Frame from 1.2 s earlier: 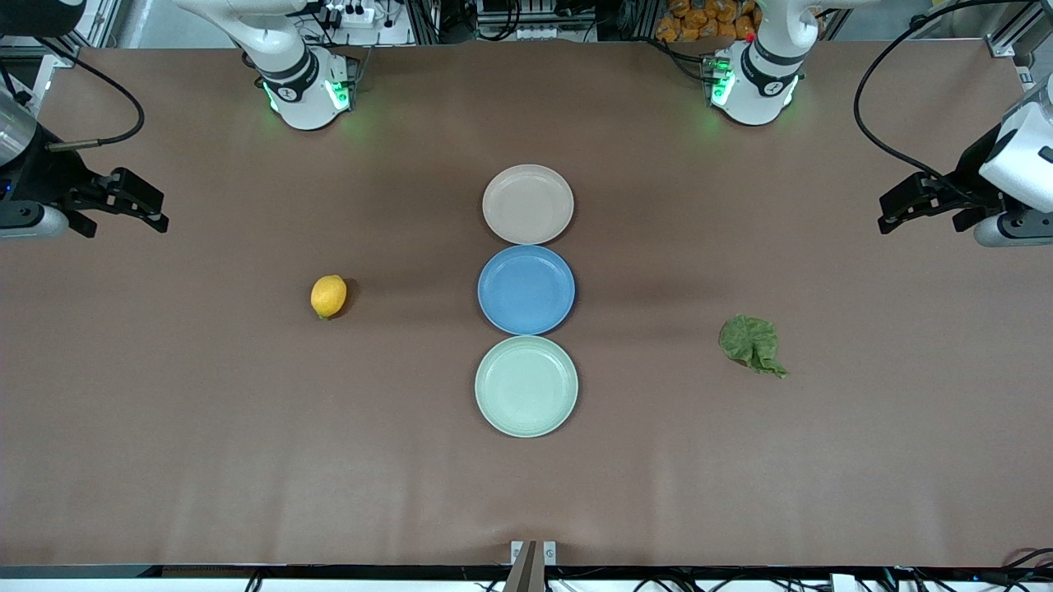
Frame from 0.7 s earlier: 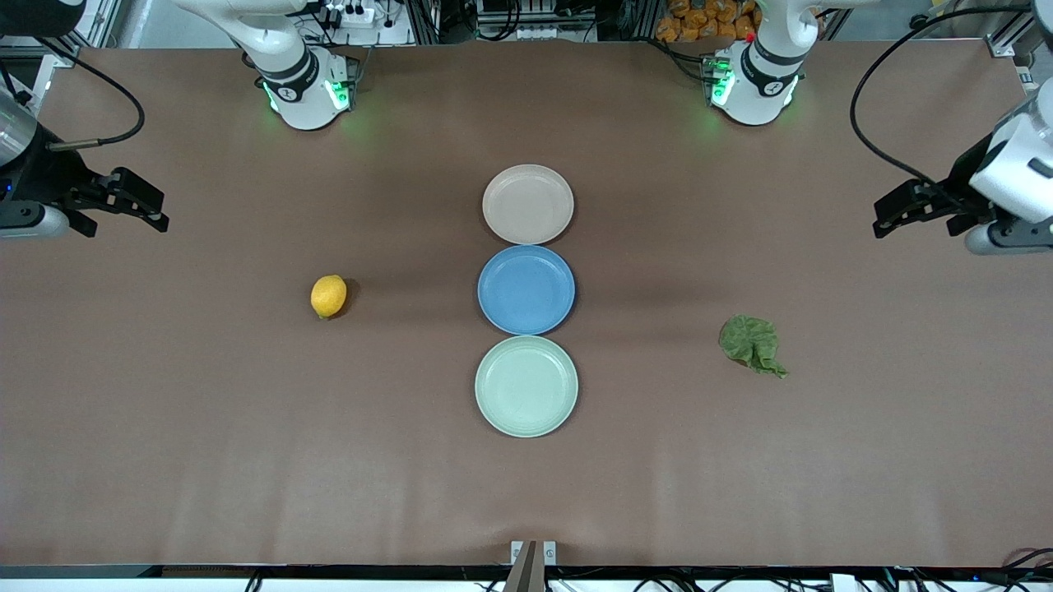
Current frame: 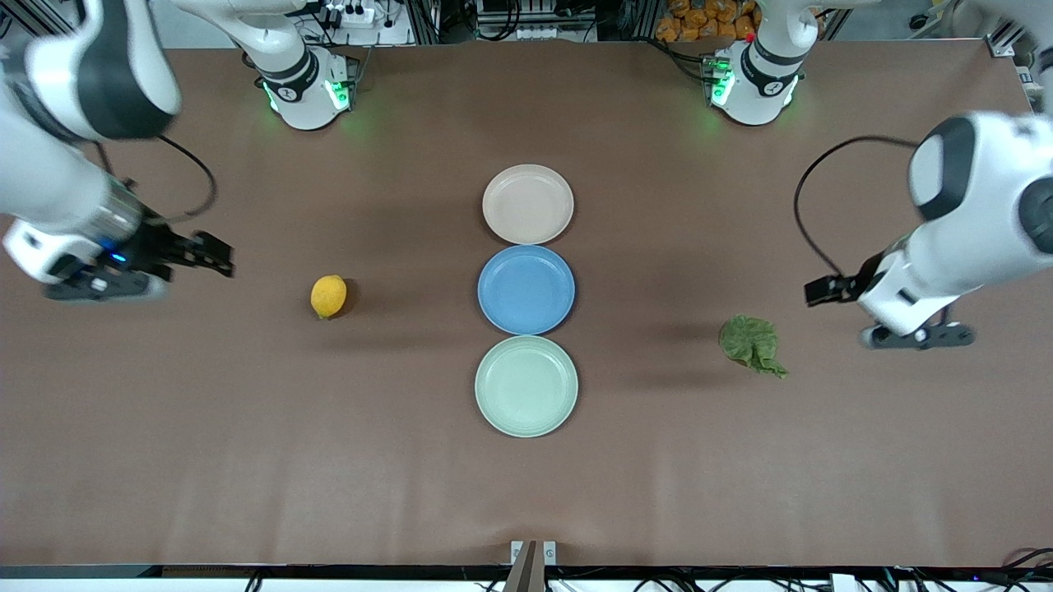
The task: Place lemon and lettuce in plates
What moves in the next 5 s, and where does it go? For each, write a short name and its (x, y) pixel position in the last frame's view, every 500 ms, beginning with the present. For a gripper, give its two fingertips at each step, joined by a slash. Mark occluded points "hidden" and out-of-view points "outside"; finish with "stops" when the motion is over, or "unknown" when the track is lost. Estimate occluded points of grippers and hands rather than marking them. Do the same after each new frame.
yellow lemon: (329, 296) (329, 296) (329, 296) (329, 296) (329, 296) (326, 294) (328, 292) (394, 265) (472, 225) (518, 203) (523, 207)
green lettuce leaf: (752, 344) (752, 344) (752, 344) (752, 344) (752, 344) (753, 345) (734, 358) (659, 362) (584, 376) (550, 383) (546, 380)
robot's left gripper: (812, 301)/(868, 300) (767, 334)/(815, 333) (746, 350)/(790, 349) (739, 356)/(781, 355) (740, 357)/(772, 357) (752, 361)/(755, 361) (733, 369)/(735, 369) (661, 361)/(664, 361) (586, 387)/(588, 387) (552, 391)/(555, 390) (539, 387)/(567, 384)
robot's right gripper: (170, 275)/(227, 271) (255, 287)/(302, 287) (286, 288)/(328, 293) (299, 290)/(339, 297) (305, 290)/(342, 297) (307, 291)/(338, 297) (312, 290)/(338, 294) (388, 264)/(416, 269) (456, 218)/(484, 226) (505, 195)/(531, 203) (509, 199)/(534, 208)

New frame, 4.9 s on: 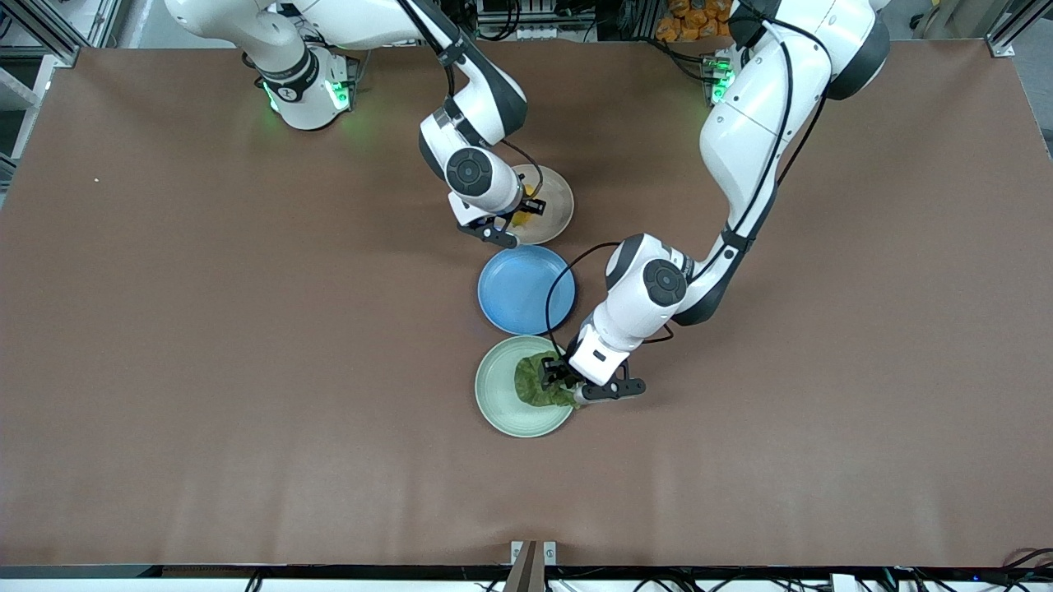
robot's left gripper: (542, 387)/(564, 384) (533, 394)/(573, 391) (572, 399)/(619, 394) (685, 370)/(742, 367) (794, 314)/(857, 305) (857, 259)/(925, 248) (871, 243)/(939, 230) (891, 237)/(959, 222) stops
robot's right gripper: (509, 199)/(534, 208) (506, 197)/(543, 211) (479, 214)/(519, 227) (382, 258)/(426, 272) (281, 286)/(331, 293) (183, 288)/(239, 291) (96, 260)/(161, 257) (87, 257)/(153, 254) (85, 248)/(151, 245) stops

